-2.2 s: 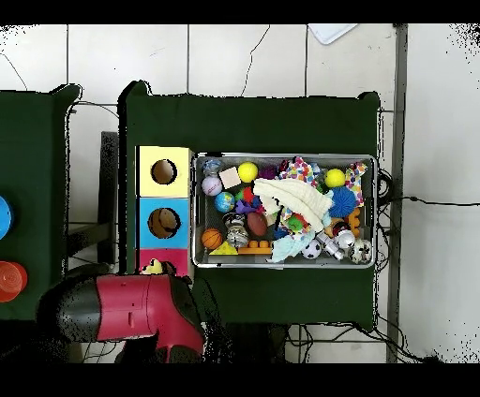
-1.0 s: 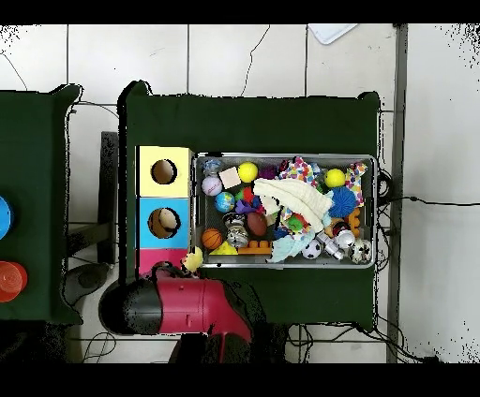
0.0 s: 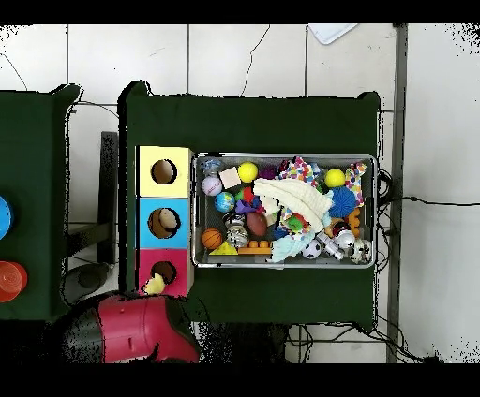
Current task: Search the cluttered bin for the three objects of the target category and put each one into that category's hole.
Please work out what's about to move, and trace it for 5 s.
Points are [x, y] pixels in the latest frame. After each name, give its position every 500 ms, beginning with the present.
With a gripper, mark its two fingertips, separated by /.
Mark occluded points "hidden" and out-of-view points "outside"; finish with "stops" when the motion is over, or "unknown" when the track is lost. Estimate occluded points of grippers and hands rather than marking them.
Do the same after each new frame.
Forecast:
yellow plush duck: [155, 285] [157, 287] [163, 279] [162, 277] [161, 280] [162, 279] [163, 279] [161, 274] stops
gripper: [149, 299]/[149, 299] [158, 295]/[158, 295] [172, 266]/[172, 266] [157, 274]/[157, 274] [143, 278]/[159, 278] [149, 275]/[165, 275] [147, 289]/[163, 289] [137, 327]/[155, 328] [149, 301]/[166, 302] [164, 287]/[180, 289] [180, 284]/[195, 286]

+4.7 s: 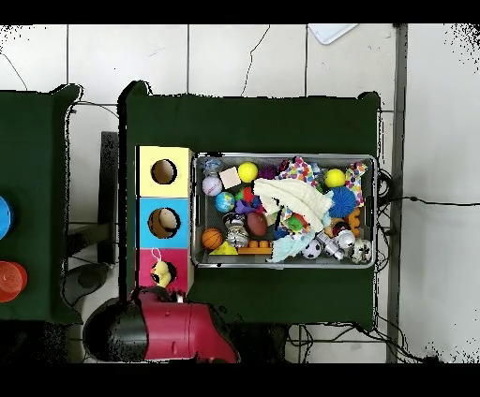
gripper: [169, 287]/[185, 289] [205, 277]/[220, 280] [215, 277]/[230, 279] [158, 294]/[174, 293] [142, 301]/[158, 300] [165, 285]/[165, 285] [170, 290]/[170, 290] [170, 290]/[170, 290] [170, 290]/[170, 290] [166, 295]/[166, 295] [159, 315]/[159, 315]

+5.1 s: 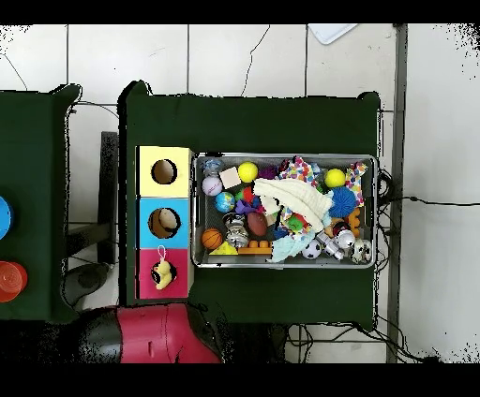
gripper: [160, 314]/[160, 314] [163, 302]/[163, 302] [168, 284]/[168, 284] [172, 269]/[172, 269] [175, 267]/[175, 267] [178, 269]/[178, 269] [173, 273]/[173, 273] [165, 288]/[165, 288] [193, 273]/[193, 273] [242, 259]/[242, 259] [254, 249]/[254, 249]

